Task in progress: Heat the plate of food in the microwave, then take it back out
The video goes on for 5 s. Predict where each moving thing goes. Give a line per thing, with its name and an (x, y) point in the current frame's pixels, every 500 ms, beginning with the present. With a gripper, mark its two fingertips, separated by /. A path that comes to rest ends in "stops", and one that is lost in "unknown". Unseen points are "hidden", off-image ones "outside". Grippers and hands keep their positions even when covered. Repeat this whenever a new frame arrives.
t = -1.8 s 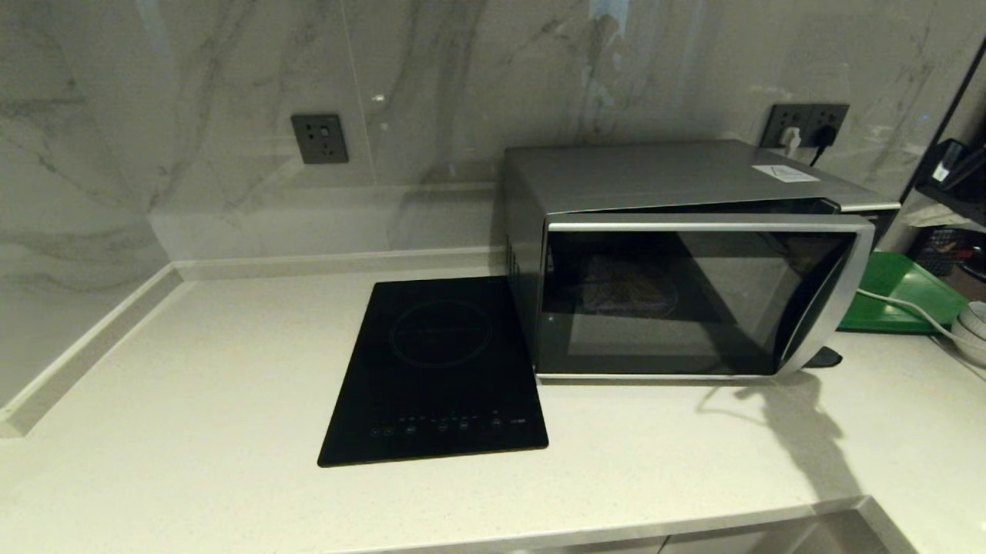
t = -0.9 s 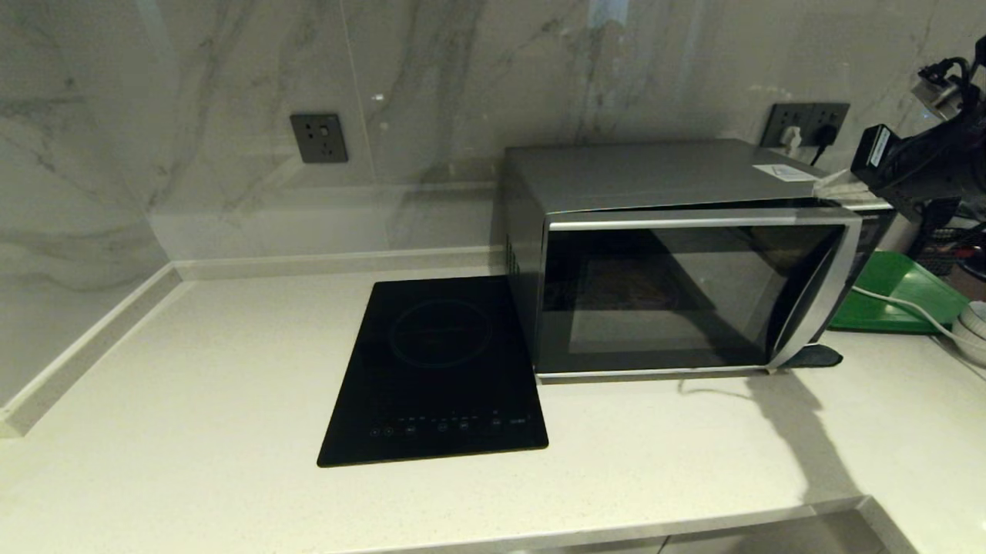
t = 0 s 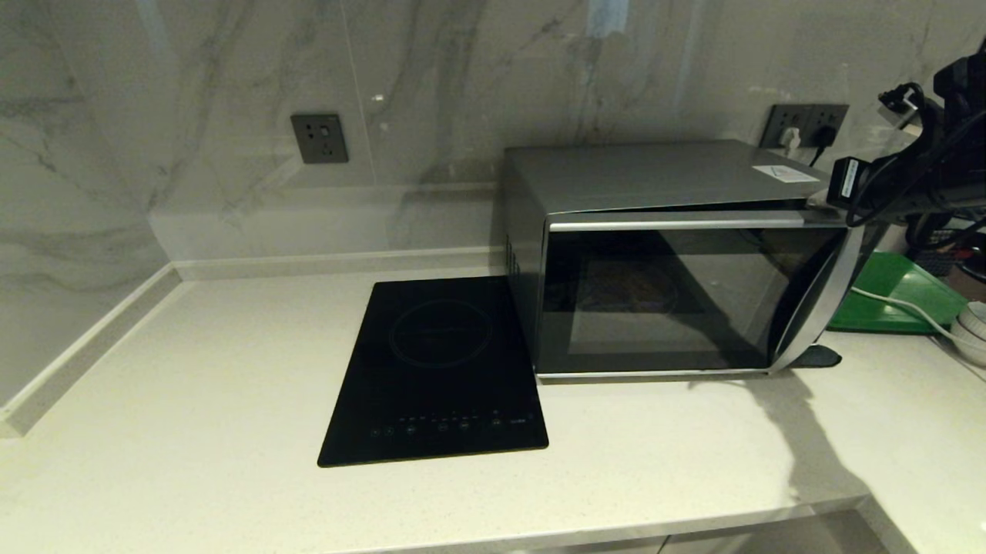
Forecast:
silver-framed microwave door: (686, 294) (697, 300) (722, 319) (746, 348) (742, 390) (704, 425) (687, 426) (673, 426) (685, 426) (685, 426) (667, 426)
robot's right gripper: (796, 206)/(798, 206) (805, 208)/(807, 209) (817, 237)/(819, 237) (823, 261)/(825, 261) (802, 308)/(804, 308) (809, 383)/(810, 382) (778, 397)/(779, 395) (850, 396)/(851, 395) (832, 422)/(834, 422) (827, 470)/(827, 468) (847, 542)/(846, 539)

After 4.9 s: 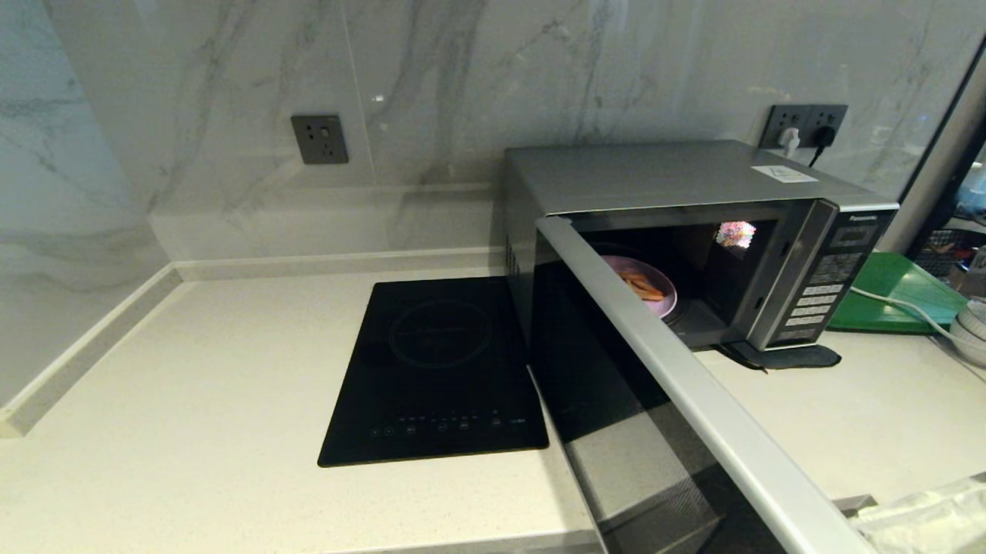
silver-framed microwave door: (673, 426) (651, 424) (628, 422) (619, 422) stops
robot's right gripper: (840, 525)/(840, 522) (837, 551)/(836, 548) (772, 344)/(774, 344) (725, 310)/(726, 312) (706, 298)/(723, 312) (694, 293)/(737, 326) (674, 278)/(718, 322) (652, 289)/(694, 333) (644, 291)/(685, 334) (642, 299)/(683, 340) (643, 308)/(684, 348)

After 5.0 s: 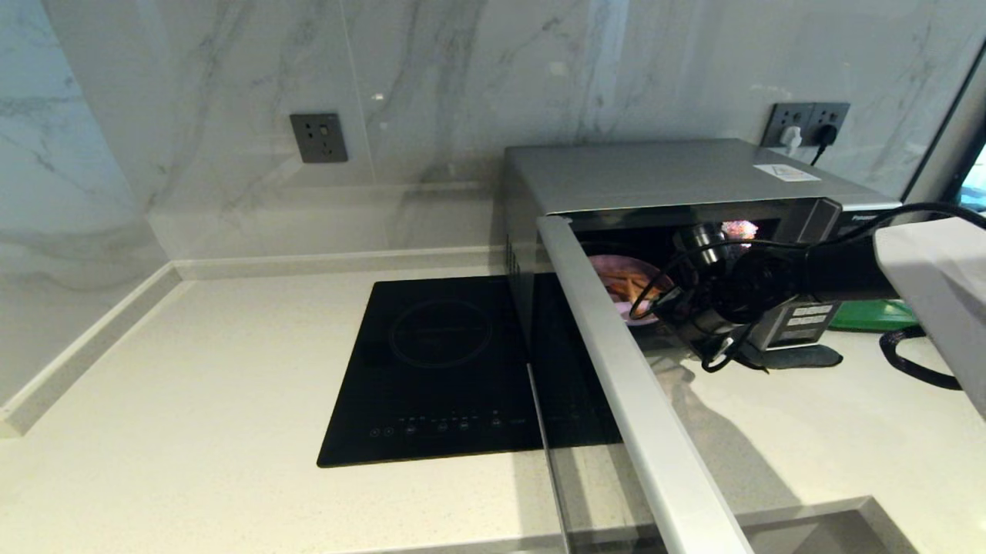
robot's right gripper: (643, 308)/(684, 348) (641, 314)/(683, 354) (650, 317)/(693, 358) (650, 301)/(693, 342) (644, 294)/(685, 334) (648, 299)/(689, 340) (645, 291)/(682, 336) (637, 298)/(672, 344) (636, 309)/(671, 353) (650, 318)/(667, 340) (667, 324)/(668, 326)

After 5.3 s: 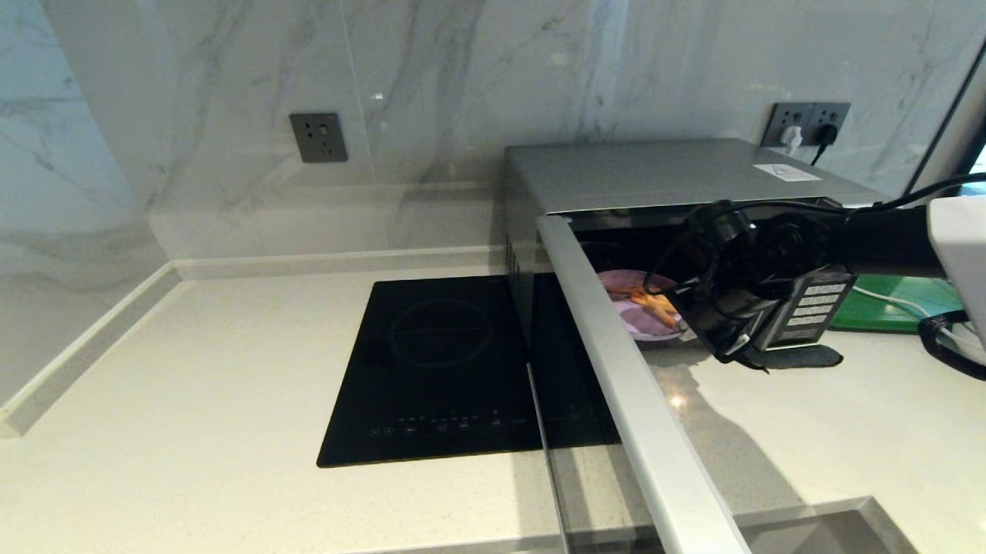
purple plate of fries: (641, 305) (654, 306) (692, 322) (827, 354) (940, 382) (984, 387) (984, 399) (981, 411) stops
robot's right gripper: (675, 326)/(676, 327) (696, 327)/(697, 329) (743, 347)/(745, 349) (900, 397)/(902, 400) outside outside outside outside outside outside outside

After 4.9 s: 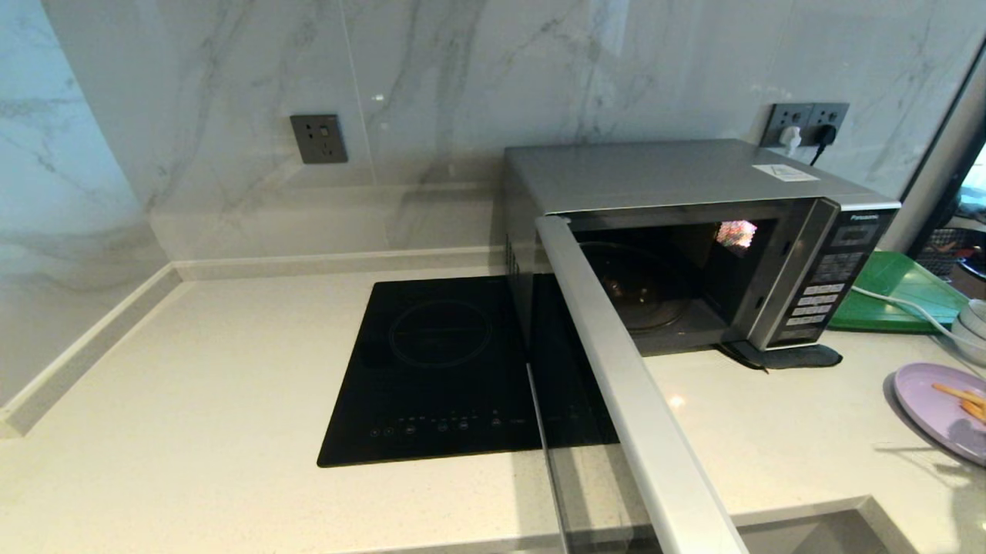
silver-framed microwave door: (619, 422) (619, 422) (619, 422) (619, 422) (619, 422) (619, 422) (619, 422) (655, 421) (697, 420) (735, 404) (743, 361)
robot's right gripper: outside outside outside (965, 122)/(966, 124) (810, 158)/(812, 160) (677, 287)/(680, 288) (611, 440)/(614, 439) (615, 478)/(619, 477) (673, 431)/(677, 431) (722, 380)/(726, 380) (768, 340)/(771, 341)

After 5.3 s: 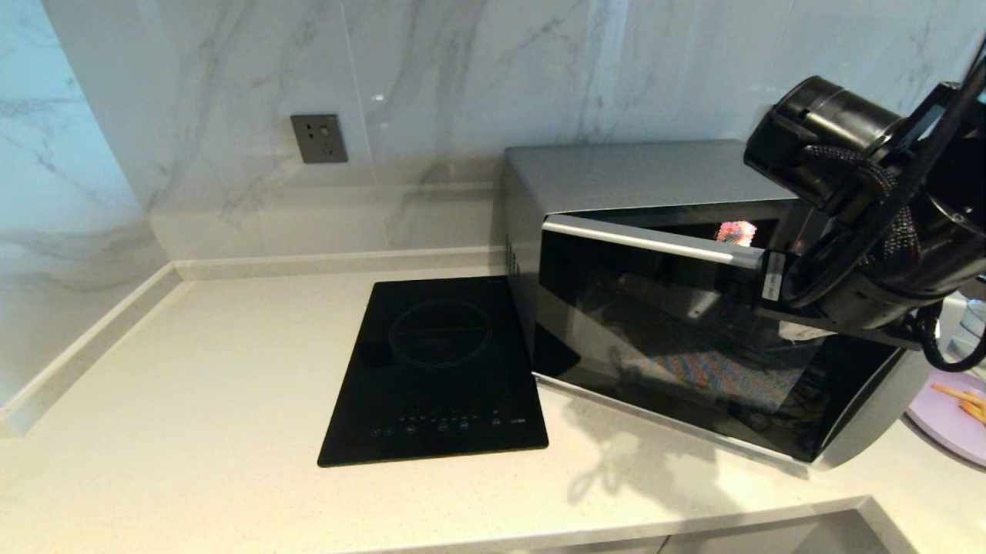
silver-framed microwave door: (735, 334) (717, 320) (699, 306) (682, 292) stops
robot's right gripper: (776, 326)/(778, 326) (797, 274)/(799, 274) (794, 230)/(796, 231) (781, 218)/(782, 219) (770, 216)/(772, 217) (767, 214)/(769, 215) (859, 217)/(861, 218) (982, 272)/(984, 273) outside outside outside

